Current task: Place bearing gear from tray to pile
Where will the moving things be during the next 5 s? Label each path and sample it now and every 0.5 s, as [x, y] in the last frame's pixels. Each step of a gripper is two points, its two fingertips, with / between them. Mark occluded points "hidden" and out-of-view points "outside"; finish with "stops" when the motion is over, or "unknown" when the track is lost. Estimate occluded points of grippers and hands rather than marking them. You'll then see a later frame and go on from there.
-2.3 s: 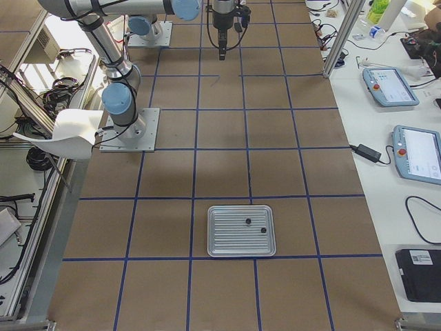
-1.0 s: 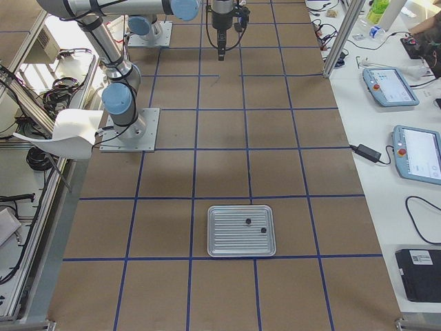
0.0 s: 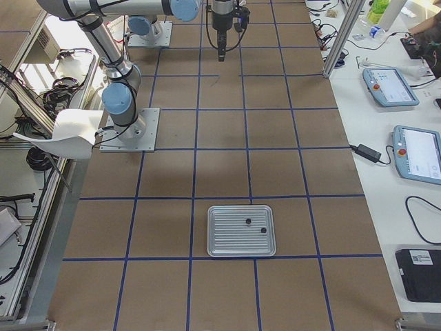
robot's right gripper: [221, 47]/[221, 61] [225, 66]/[227, 79] [232, 103]/[237, 119] [239, 145]/[248, 163] [244, 178]/[255, 197] [252, 197]/[263, 216] [254, 204]/[264, 221] [251, 211]/[258, 224] [249, 216]/[255, 227] [248, 218]/[253, 228] [249, 221]/[252, 226]

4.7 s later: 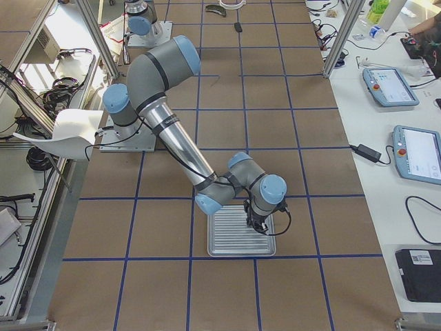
small black bearing gear: [248, 221] [249, 209] [250, 197] [251, 167] [252, 119] [254, 74] hidden hidden hidden hidden hidden
robot's left gripper: outside outside outside outside outside outside outside outside outside outside [230, 5]/[231, 14]
robot's right gripper: [248, 218]/[253, 227] [248, 222]/[251, 227] [248, 207]/[250, 213] [257, 153]/[258, 158] [261, 97]/[261, 101] [254, 71]/[253, 75] [242, 61]/[240, 64] [231, 59]/[230, 62] [228, 63]/[227, 65] [232, 59]/[229, 67] [248, 63]/[244, 74]

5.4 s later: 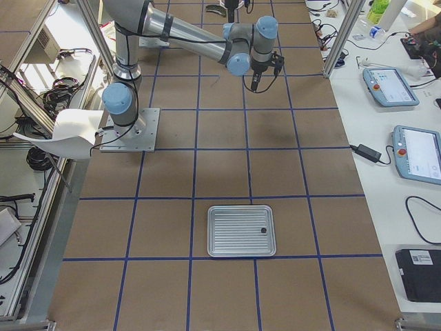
small black bearing gear: [263, 230] [263, 230] [263, 230] [263, 230] [263, 230] [263, 230] [263, 230] [262, 229] [261, 227] [260, 225] [258, 194]
robot's left gripper: [229, 23]/[230, 32] [227, 37]/[228, 46] [228, 52]/[230, 60] [228, 62]/[231, 70] [227, 63]/[230, 72] [226, 64]/[228, 72] [226, 67]/[226, 70] [229, 62]/[230, 65] [236, 38]/[237, 41] [231, 20]/[231, 23] [224, 14]/[224, 16]
robot's right gripper: [257, 78]/[253, 90] [259, 108]/[257, 122] [259, 140]/[258, 158] [265, 177]/[265, 198] [268, 203]/[269, 223] [265, 215]/[267, 233] [263, 221]/[266, 236] [263, 224]/[265, 236] [263, 226]/[265, 235] [261, 227]/[262, 232] [260, 198]/[261, 203]

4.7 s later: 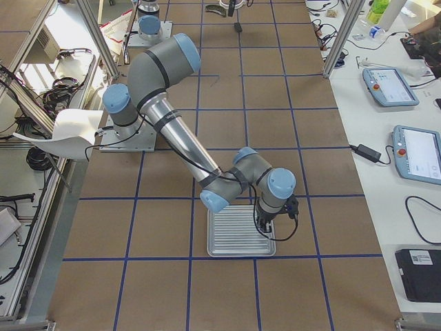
small black bearing gear: [260, 225] [258, 176] [254, 131] [249, 88] [241, 71] [231, 64] hidden hidden hidden hidden hidden
robot's left gripper: [228, 16]/[228, 18] [223, 15]/[223, 17] [223, 15]/[222, 19] [226, 5]/[224, 13] outside/[230, 2] outside outside outside outside outside [229, 9]/[228, 18]
robot's right gripper: [259, 220]/[260, 226] [260, 179]/[260, 185] [252, 125]/[251, 129] [249, 85]/[249, 88] [243, 65]/[242, 69] [231, 62]/[230, 65] [223, 60]/[222, 63] [222, 59]/[222, 62] [224, 58]/[224, 63] [230, 51]/[229, 64] [231, 58]/[232, 72]

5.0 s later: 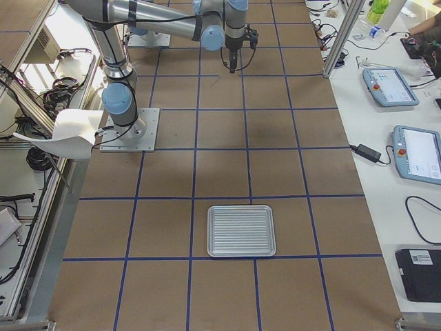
robot's left gripper: [228, 6]/[228, 15] [228, 32]/[229, 42] [228, 48]/[229, 57] [225, 56]/[226, 66] [223, 58]/[224, 68] [224, 59]/[225, 68] [225, 63]/[225, 67] [226, 62]/[226, 66] [231, 47]/[232, 50] [229, 23]/[229, 26] [224, 15]/[224, 18]
robot's right gripper: [231, 57]/[232, 71] [232, 59]/[231, 73] [231, 53]/[230, 68] [228, 52]/[227, 66] stops

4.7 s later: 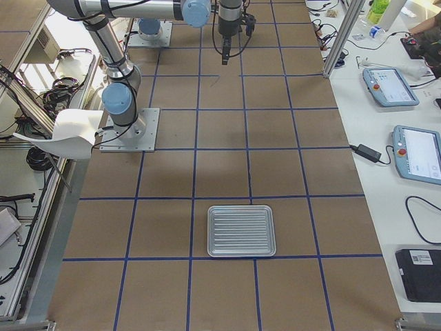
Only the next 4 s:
robot's left gripper: [227, 18]/[227, 21] [224, 16]/[224, 19] [224, 18]/[224, 20] [224, 14]/[224, 21] [231, 6]/[230, 15] outside/[236, 4] outside outside outside

